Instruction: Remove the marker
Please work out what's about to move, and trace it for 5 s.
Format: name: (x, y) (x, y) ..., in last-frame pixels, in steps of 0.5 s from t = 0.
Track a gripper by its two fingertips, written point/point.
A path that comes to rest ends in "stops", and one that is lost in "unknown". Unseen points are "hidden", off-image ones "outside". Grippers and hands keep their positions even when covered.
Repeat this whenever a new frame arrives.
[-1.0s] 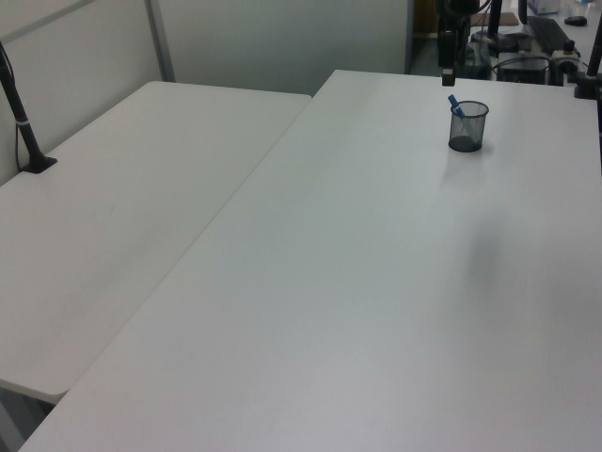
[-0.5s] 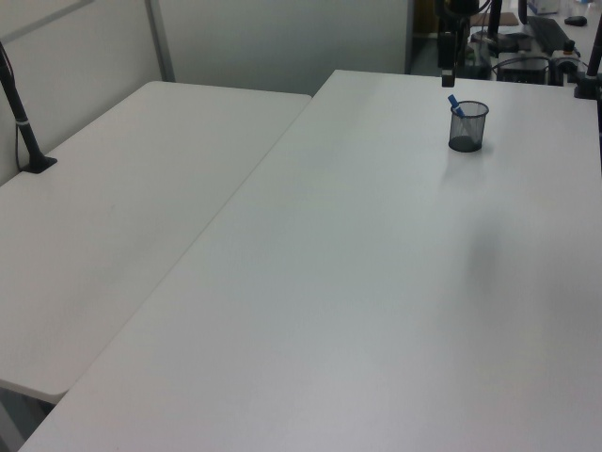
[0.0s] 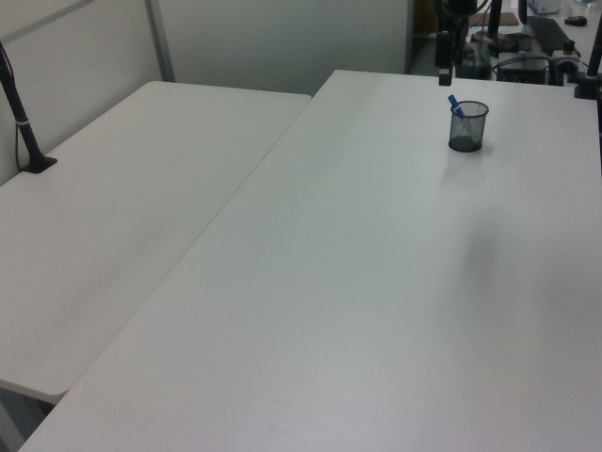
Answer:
gripper: (456, 65)/(446, 85) (459, 57)/(448, 76) (456, 64)/(445, 81) (449, 92)/(440, 106) (451, 98)/(442, 110) (450, 104)/(446, 110) (458, 96)/(451, 108) (462, 97)/(459, 103) stops

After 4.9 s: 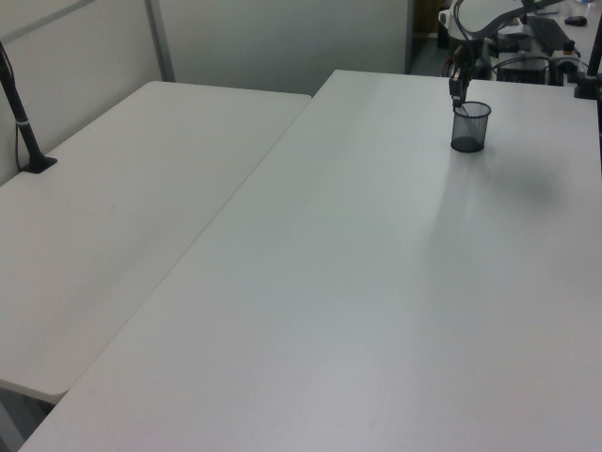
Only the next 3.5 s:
blue-capped white marker: (467, 121) (467, 119) (468, 88) (465, 73) (469, 126) (464, 171) (462, 184) (462, 185)
gripper: (461, 101)/(457, 107) (459, 102)/(457, 105) (460, 70)/(458, 73) (455, 49)/(453, 52) (452, 107)/(451, 110) (454, 150)/(453, 154) (434, 130)/(428, 150) (425, 100)/(410, 123)

